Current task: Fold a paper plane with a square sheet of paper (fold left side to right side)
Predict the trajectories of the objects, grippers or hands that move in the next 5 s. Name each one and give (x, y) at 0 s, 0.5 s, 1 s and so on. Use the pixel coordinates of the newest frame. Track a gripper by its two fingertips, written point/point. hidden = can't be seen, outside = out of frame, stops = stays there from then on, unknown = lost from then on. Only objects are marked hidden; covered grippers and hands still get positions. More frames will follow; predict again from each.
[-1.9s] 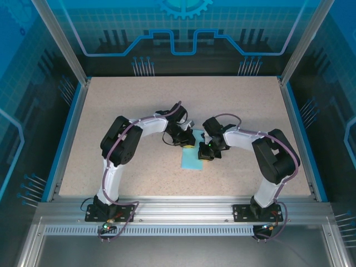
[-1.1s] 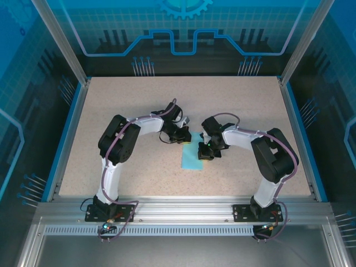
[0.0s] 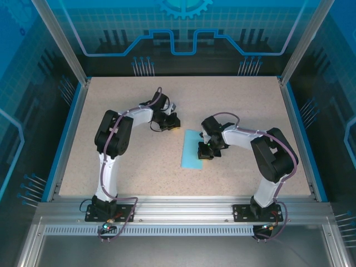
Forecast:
robot's left gripper: (179, 127)/(180, 127) (189, 134)/(190, 133) (188, 137)/(189, 137) (188, 136)/(189, 136) (190, 132)/(190, 132) (184, 128)/(185, 128) (189, 135)/(190, 135) (188, 142)/(189, 142) (188, 143)/(189, 143) stops
robot's right gripper: (201, 159)/(201, 159) (201, 159)/(201, 159) (201, 159)/(201, 159) (201, 159)/(201, 159) (201, 159)/(201, 159) (201, 159)/(201, 159) (201, 159)/(201, 159) (201, 159)/(201, 159) (199, 143)/(200, 143) (195, 140)/(195, 140) (195, 139)/(195, 139)

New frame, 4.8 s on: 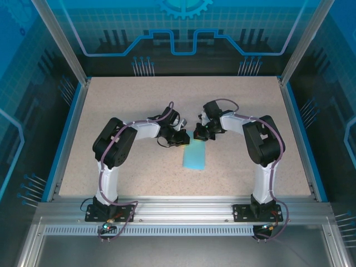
robot's left gripper: (188, 145)/(189, 144) (189, 147)/(190, 147) (188, 153)/(189, 152) (186, 163)/(187, 163) (186, 169)/(187, 169) (185, 167)/(187, 167) (192, 141)/(194, 141) stops
robot's right gripper: (195, 139)/(195, 139) (195, 139)/(195, 139) (195, 139)/(195, 139) (195, 140)/(195, 140) (195, 140)/(195, 140) (193, 137)/(196, 138) (200, 136)/(209, 136) (204, 155)/(211, 157) (200, 160)/(208, 162) stops

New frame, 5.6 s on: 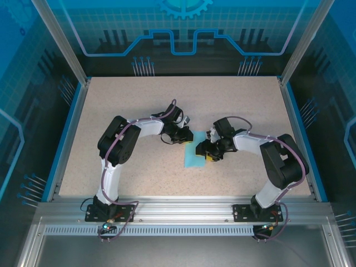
robot's left gripper: (191, 142)/(193, 142) (191, 142)/(193, 141) (191, 142)/(193, 141) (191, 142)/(193, 141) (191, 142)/(194, 141) (187, 133)/(195, 132) (188, 154)/(198, 161) (197, 161)/(208, 173) (195, 159)/(205, 171) (198, 162)/(201, 166) (199, 162)/(199, 162)
robot's right gripper: (196, 154)/(204, 158) (198, 153)/(205, 156) (198, 152)/(205, 156) (198, 153)/(204, 157) (199, 156)/(205, 160) (199, 152)/(204, 156) (199, 142)/(202, 144) (199, 142)/(201, 144) (199, 142)/(201, 144) (200, 144)/(202, 145) (200, 140)/(205, 143)

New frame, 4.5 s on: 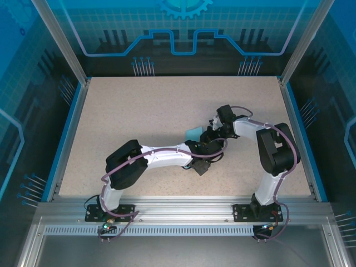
robot's left gripper: (198, 162)/(201, 166) (199, 162)/(199, 162) (198, 160)/(198, 160) (196, 159)/(196, 159) (195, 158)/(195, 158) (191, 156)/(192, 156) (189, 154)/(190, 155) (187, 154)/(188, 155) stops
robot's right gripper: (200, 144)/(202, 145) (200, 141)/(205, 143) (212, 141)/(216, 143) (206, 164)/(206, 164) (203, 166)/(203, 166) stops

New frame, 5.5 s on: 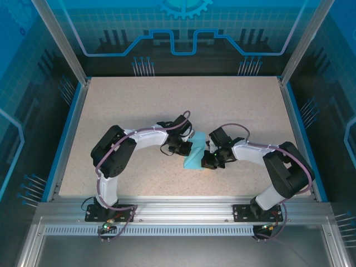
robot's left gripper: (187, 154)/(187, 154) (186, 154)/(187, 154) (186, 154)/(187, 154) (186, 154)/(187, 154) (187, 154)/(187, 154) (187, 154)/(187, 154) (187, 154)/(187, 154) (186, 154)/(188, 154) (184, 150)/(189, 152) (190, 165)/(193, 165) (189, 167)/(193, 167)
robot's right gripper: (203, 167)/(203, 167) (203, 167)/(203, 167) (203, 167)/(203, 167) (201, 156)/(201, 156) (195, 151)/(195, 151) (193, 152)/(193, 152) (195, 154)/(195, 154) stops

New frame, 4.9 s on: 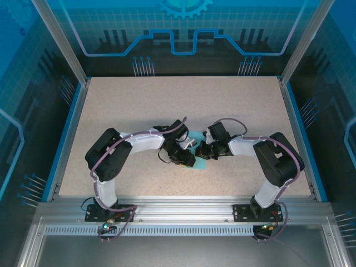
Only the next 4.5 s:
robot's left gripper: (189, 166)/(193, 167) (188, 166)/(191, 167) (187, 167)/(191, 168) (185, 169)/(188, 170) (187, 163)/(190, 164) (185, 165)/(187, 165) stops

